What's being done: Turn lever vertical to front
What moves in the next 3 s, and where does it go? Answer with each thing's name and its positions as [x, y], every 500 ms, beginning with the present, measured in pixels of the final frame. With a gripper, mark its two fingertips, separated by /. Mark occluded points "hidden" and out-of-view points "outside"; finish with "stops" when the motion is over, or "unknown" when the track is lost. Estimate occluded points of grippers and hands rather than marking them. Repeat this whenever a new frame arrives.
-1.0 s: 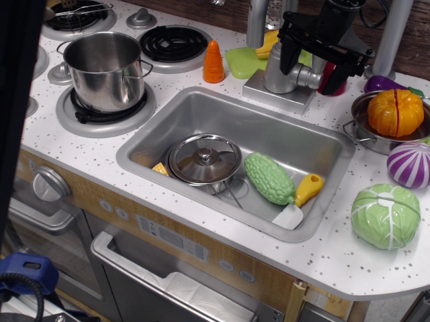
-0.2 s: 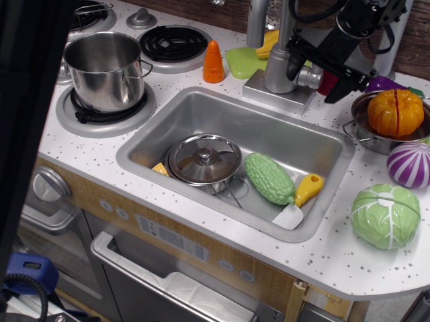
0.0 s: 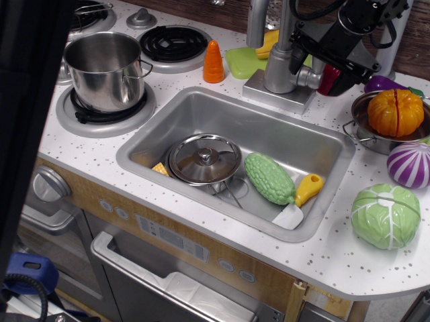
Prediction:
gray faucet lever: [316, 66] [316, 66] [316, 66] [316, 67] [311, 75] [309, 82] [307, 92]
black robot gripper: [293, 73]/[332, 95] [303, 53]/[340, 74] [312, 42]/[339, 56] [311, 47]/[332, 56] [302, 68]/[323, 75] [298, 81]/[320, 87] [294, 98]/[316, 104]

